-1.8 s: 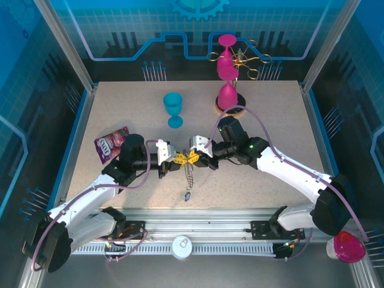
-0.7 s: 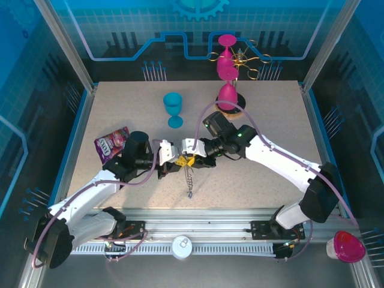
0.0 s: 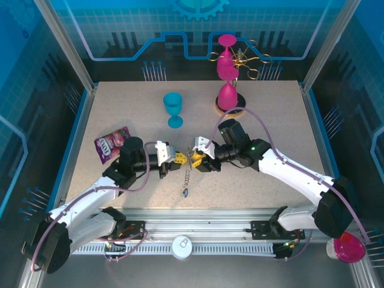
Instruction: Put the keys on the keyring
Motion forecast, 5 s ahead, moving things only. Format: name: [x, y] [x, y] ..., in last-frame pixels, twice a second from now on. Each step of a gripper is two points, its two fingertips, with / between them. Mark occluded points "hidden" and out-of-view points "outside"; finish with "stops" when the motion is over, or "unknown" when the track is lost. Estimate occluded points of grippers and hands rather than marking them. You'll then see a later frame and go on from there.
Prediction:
robot's right gripper: [193, 166]/[194, 159] [190, 161]/[191, 156] [192, 157]/[192, 157] [193, 163]/[194, 156] [192, 160]/[192, 154] [191, 158]/[191, 158] [191, 162]/[191, 161] [191, 163]/[191, 163] [190, 163]/[190, 163] [194, 165]/[194, 159] [192, 162]/[192, 159]

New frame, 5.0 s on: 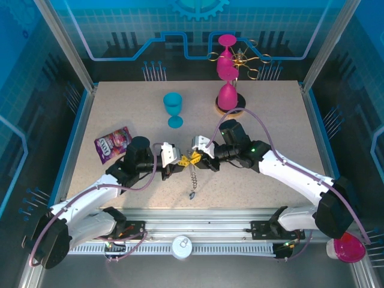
robot's right gripper: [192, 162]/[192, 159] [192, 165]/[192, 165] [191, 166]/[191, 166] [197, 170]/[198, 162] [195, 166]/[196, 159] [197, 162]/[197, 161] [197, 163]/[198, 157] [195, 161]/[195, 157] [193, 163]/[194, 161] stops

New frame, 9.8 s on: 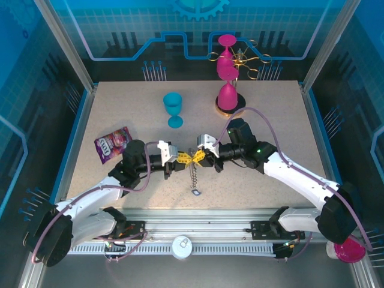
robot's right gripper: [194, 160]/[194, 160] [194, 160]/[194, 160] [193, 164]/[193, 163] [196, 168]/[196, 161] [197, 167]/[198, 161] [193, 165]/[194, 159] [193, 166]/[194, 163] [198, 165]/[199, 160] [196, 165]/[197, 160] stops

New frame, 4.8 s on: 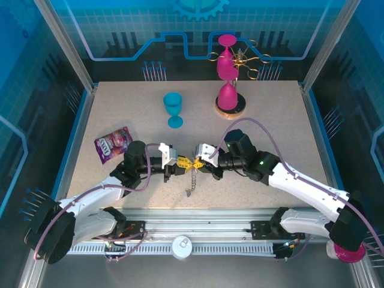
robot's left gripper: [193, 165]/[193, 166] [192, 165]/[192, 166] [192, 165]/[192, 165] [193, 164]/[193, 164] [193, 165]/[193, 165] [192, 166]/[193, 168] [192, 168]/[192, 170] [192, 167]/[192, 167] [193, 162]/[193, 162] [194, 159]/[194, 160] [194, 158]/[194, 158]

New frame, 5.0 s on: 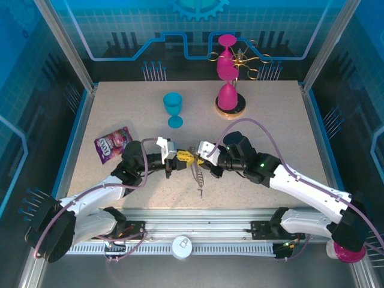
metal keyring holder with tagged keys: [196, 169] [194, 168] [194, 171] [195, 172] [195, 173] [202, 170] [185, 168] [182, 169] [188, 169] [195, 168] [199, 167]
robot's left gripper: [194, 158]/[194, 158] [193, 161]/[193, 161] [193, 161]/[193, 162] [192, 163]/[192, 163] [193, 163]/[193, 164] [186, 149]/[190, 164] [146, 130]/[164, 135] [130, 135]/[147, 132] [131, 136]/[148, 133] [128, 137]/[150, 134] [122, 137]/[145, 136]
robot's right gripper: [198, 160]/[198, 160] [202, 161]/[202, 161] [202, 162]/[202, 162] [200, 163]/[200, 163] [201, 162]/[201, 161] [207, 158]/[207, 158] [193, 156]/[193, 156] [189, 159]/[190, 159] [211, 161]/[211, 161] [226, 174]/[226, 166] [241, 144]/[252, 137]

